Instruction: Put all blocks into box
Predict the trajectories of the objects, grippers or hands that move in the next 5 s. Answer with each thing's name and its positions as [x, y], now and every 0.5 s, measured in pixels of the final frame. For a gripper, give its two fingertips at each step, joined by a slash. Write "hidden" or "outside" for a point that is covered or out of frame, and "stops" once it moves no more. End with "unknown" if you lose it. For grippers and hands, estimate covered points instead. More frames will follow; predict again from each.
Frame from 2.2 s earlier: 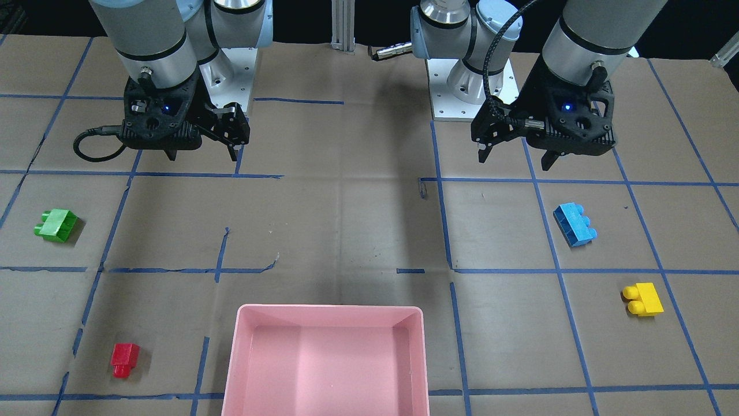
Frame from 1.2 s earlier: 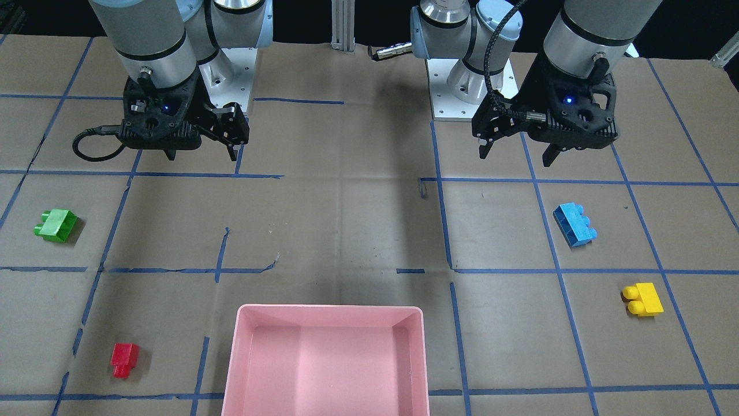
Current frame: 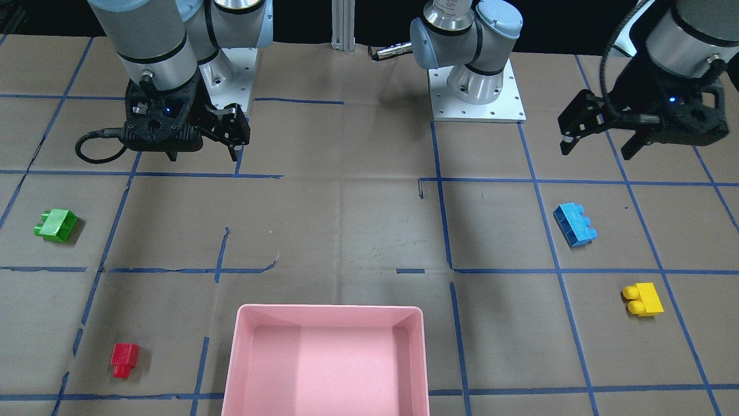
blue block: [575, 224] [575, 224] [575, 224] [575, 224] [575, 224] [575, 224] [575, 224] [575, 224] [572, 222] [597, 219] [636, 216]
robot's left gripper: [654, 155]/[603, 154] [688, 151]/[647, 157] [668, 168]/[631, 174] [642, 200]/[608, 207] [614, 227]/[583, 234] [600, 233]/[569, 241] [596, 229]/[564, 237] [595, 227]/[564, 234] [586, 225]/[563, 230] [588, 221]/[568, 225] [644, 217]/[620, 221]
robot's right gripper: [234, 159]/[178, 158] [234, 159]/[178, 158] [216, 163]/[159, 160] [148, 179]/[90, 177] [95, 181]/[41, 179] [62, 197]/[13, 191] [59, 208]/[17, 201] [59, 214]/[17, 208] [66, 222]/[27, 216] [71, 226]/[32, 220] [71, 227]/[33, 222]

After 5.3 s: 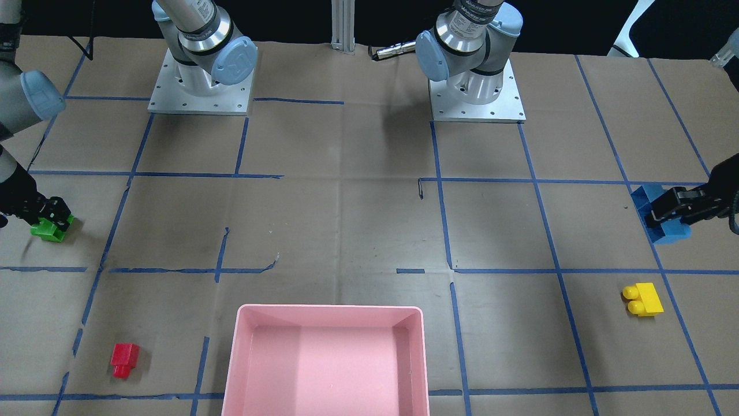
green block: [52, 226] [25, 222] [62, 252] [145, 294] [212, 323] [268, 347] [323, 371] [322, 355] stops
blue block: [662, 214] [580, 275] [469, 323] [403, 351] [386, 363] [380, 371] [374, 379] stops
robot's left gripper: [674, 226]/[644, 226] [618, 275]/[579, 268] [483, 327]/[444, 323] [419, 363]/[383, 360] [405, 376]/[365, 374] [452, 365]/[392, 363] [564, 338]/[500, 336] [690, 311]/[635, 313] outside/[701, 282] [707, 278]/[670, 280] [668, 287]/[633, 289]
robot's right gripper: [65, 227]/[38, 223] [43, 221]/[14, 218] [65, 246]/[28, 254] [169, 287]/[137, 305] [255, 316]/[223, 339] [299, 332]/[266, 358] [326, 331]/[275, 371] [291, 327]/[236, 363] [165, 289]/[103, 308] [125, 306]/[66, 315] [140, 333]/[89, 340]

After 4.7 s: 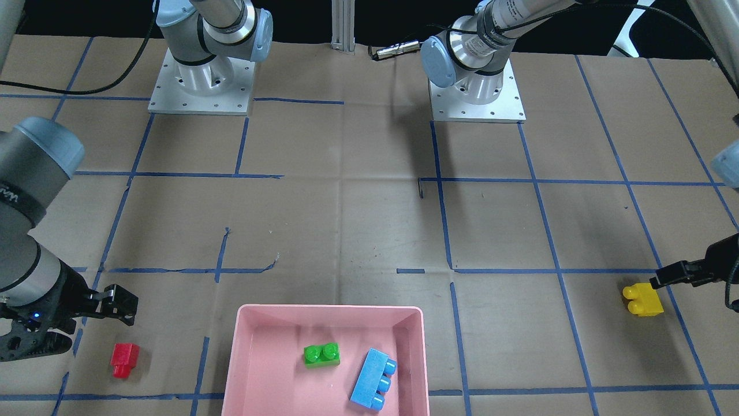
red block: [125, 359] [125, 359] [125, 359] [125, 359] [121, 361] [180, 370] [239, 379] [282, 386] [294, 389] [306, 393] [309, 394]
yellow block: [643, 299] [644, 300] [645, 301] [647, 302] [648, 303] [658, 314] [669, 326] [643, 340] [546, 358] [448, 375] [379, 391]
robot's left gripper: [690, 281]/[653, 283] [663, 290]/[628, 293] [660, 293]/[625, 296] [652, 296]/[629, 298] [654, 296]/[631, 298] [679, 297]/[655, 298] [714, 304]/[685, 304] [647, 330]/[613, 330] [549, 343]/[517, 346] [461, 362]/[429, 369] [385, 373]/[354, 381]
robot's right gripper: [130, 318]/[74, 326] [143, 338]/[92, 344] [144, 349]/[94, 355] [143, 353]/[100, 358] [133, 352]/[110, 355] [115, 330]/[94, 333] [190, 349]/[168, 358] [310, 374]/[292, 387] [330, 369]/[297, 389] [297, 346]/[244, 372] [214, 230]/[154, 245]

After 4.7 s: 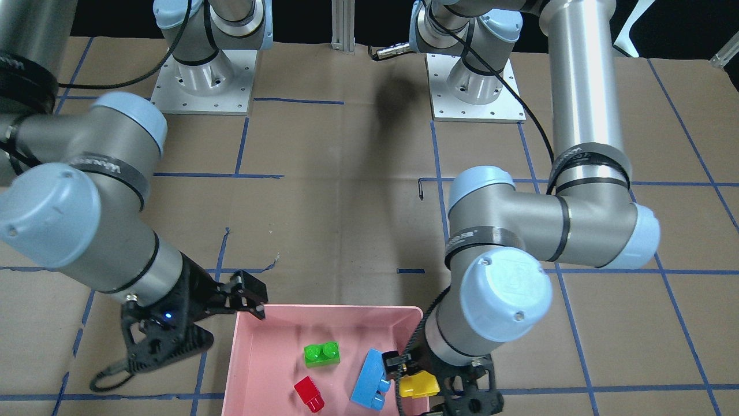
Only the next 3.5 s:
yellow block: [416, 381] [361, 395] [335, 389] [322, 372] stops
robot's left gripper: [431, 366]/[399, 373] [374, 377]/[342, 386] [393, 370]/[342, 378] [488, 298]/[428, 294] [556, 203]/[498, 195] [543, 165]/[486, 159] [534, 163]/[478, 157] [548, 157]/[490, 154]
robot's right gripper: [264, 315]/[210, 336] [204, 192]/[141, 205] [208, 123]/[151, 126] [209, 124]/[155, 119] stops

